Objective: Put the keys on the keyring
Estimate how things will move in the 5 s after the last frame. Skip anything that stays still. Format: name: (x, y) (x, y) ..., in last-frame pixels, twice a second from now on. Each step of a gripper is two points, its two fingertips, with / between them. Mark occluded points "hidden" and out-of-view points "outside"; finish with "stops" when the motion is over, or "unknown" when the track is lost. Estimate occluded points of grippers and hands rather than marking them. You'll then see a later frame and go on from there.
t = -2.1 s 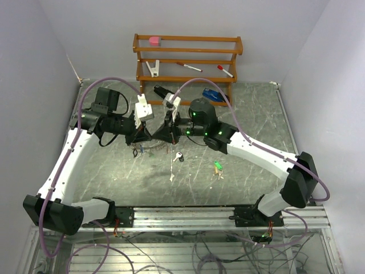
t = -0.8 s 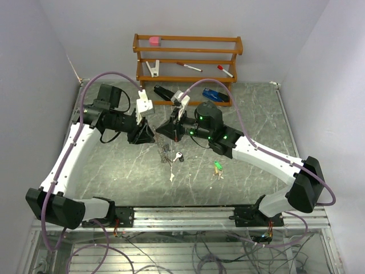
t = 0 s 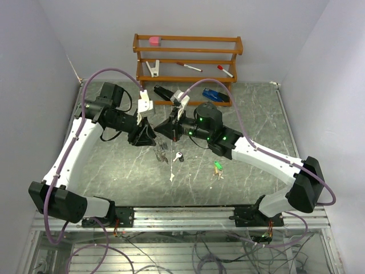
large metal keyring with tagged keys: (160, 147) (160, 145) (161, 146) (159, 148) (154, 148) (153, 148) (154, 146) (154, 143) (156, 139) stops
robot's left gripper: (156, 137)/(157, 144) (152, 130)/(154, 139) (155, 125)/(157, 136) (157, 128)/(158, 140) (157, 127)/(157, 141) (155, 128)/(156, 143) (156, 128)/(157, 142) (158, 130)/(158, 141) (156, 131)/(157, 140) (157, 133)/(157, 134) (158, 129)/(159, 133)

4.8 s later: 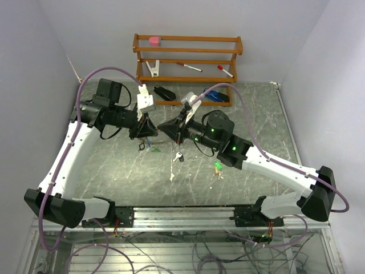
robot's right gripper: (158, 126)/(158, 126) (158, 126)/(158, 126) (158, 126)/(158, 126) (159, 126)/(159, 126) (159, 126)/(160, 126) (160, 124)/(160, 124) (160, 123)/(160, 123) (160, 123)/(160, 123) (163, 124)/(163, 124) (166, 126)/(167, 126) (168, 130)/(171, 127)

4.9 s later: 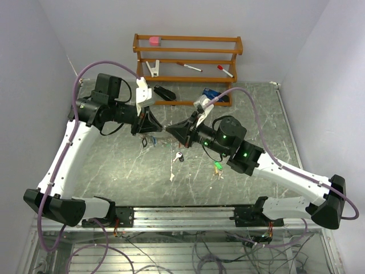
large metal keyring with tagged keys: (160, 133) (151, 133) (145, 132) (144, 129) (146, 128) (148, 129) (151, 131) (152, 132) (154, 131) (155, 131) (157, 131)
robot's left gripper: (161, 128)/(161, 128) (153, 134)/(153, 134) (147, 136)/(147, 137) (147, 137)/(147, 138) (147, 136)/(147, 137) (152, 131)/(152, 132) (155, 129)/(155, 130) (157, 132)/(157, 133) stops
robot's right gripper: (167, 128)/(168, 127) (179, 126)/(184, 121) (184, 142)/(190, 140) (186, 142)/(191, 140) (184, 142)/(189, 140) (180, 132)/(184, 128) (166, 130)/(168, 126) (159, 129)/(161, 125) (158, 130)/(160, 127) (157, 131)/(159, 128) (160, 129)/(160, 129)

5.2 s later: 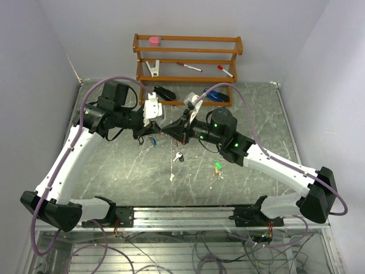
large metal keyring with tagged keys: (158, 131) (159, 130) (157, 128) (154, 128) (154, 129) (154, 129) (155, 127) (161, 121) (165, 120) (167, 118) (169, 116)
robot's left gripper: (160, 130)/(160, 131) (162, 128)/(162, 129) (159, 125)/(159, 125) (158, 127)/(158, 128) (157, 129)/(157, 130) (157, 129)/(157, 129) (158, 127)/(158, 128) (164, 119)/(164, 120) (168, 118)/(168, 118) (170, 116)/(170, 117) (172, 112)/(172, 113)
robot's right gripper: (162, 129)/(162, 129) (166, 129)/(167, 129) (173, 135)/(176, 130) (164, 129)/(167, 125) (158, 130)/(160, 127) (157, 132)/(158, 129) (158, 130)/(158, 129) (165, 121)/(166, 121) (169, 119)/(170, 118) (174, 116)/(174, 116) (175, 112)/(176, 111)

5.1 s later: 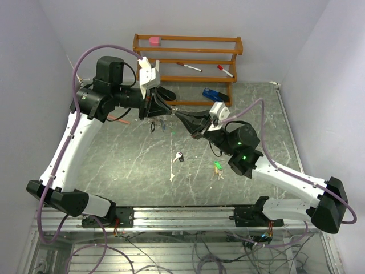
large metal keyring with tagged keys: (169, 116) (169, 116) (170, 117) (166, 119) (160, 123) (159, 124) (154, 129) (148, 131) stops
robot's left gripper: (172, 112)/(172, 113) (173, 112)/(173, 113) (174, 114)/(174, 115) (171, 116)/(171, 116) (166, 123)/(166, 123) (164, 125)/(164, 125) (159, 130)/(159, 131) (152, 133)/(152, 134) (151, 135)/(151, 136) (156, 133)/(156, 133) (153, 127)/(153, 127)
robot's right gripper: (176, 112)/(176, 111) (175, 112)/(175, 111) (177, 111)/(178, 110) (177, 118)/(182, 113) (170, 122)/(175, 115) (164, 129)/(169, 122) (167, 133)/(172, 126) (177, 141)/(182, 135) (176, 143)/(181, 138) (182, 159)/(186, 156) (173, 149)/(177, 148)

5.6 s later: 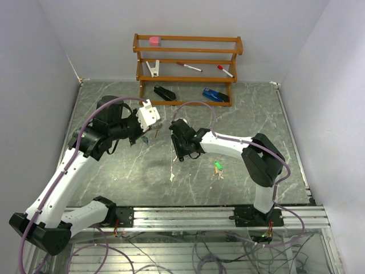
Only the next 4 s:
large metal keyring with tagged keys: (146, 128) (146, 127) (146, 127) (149, 123) (153, 122) (155, 121) stops
silver key with black tag: (179, 157) (179, 157) (179, 156) hidden (177, 138) (172, 133) (164, 126) (162, 124) (162, 123)
robot's left gripper: (151, 127)/(151, 128) (150, 127)/(151, 128) (150, 126)/(151, 127) (153, 124)/(153, 125) (159, 120)/(159, 121) stops
robot's right gripper: (177, 154)/(181, 153) (179, 153)/(182, 152) (180, 150)/(180, 150) (189, 143)/(190, 143) (180, 135)/(180, 135) (169, 126)/(169, 126) (164, 121)/(164, 121) (163, 118)/(164, 118) (164, 116)/(164, 116)

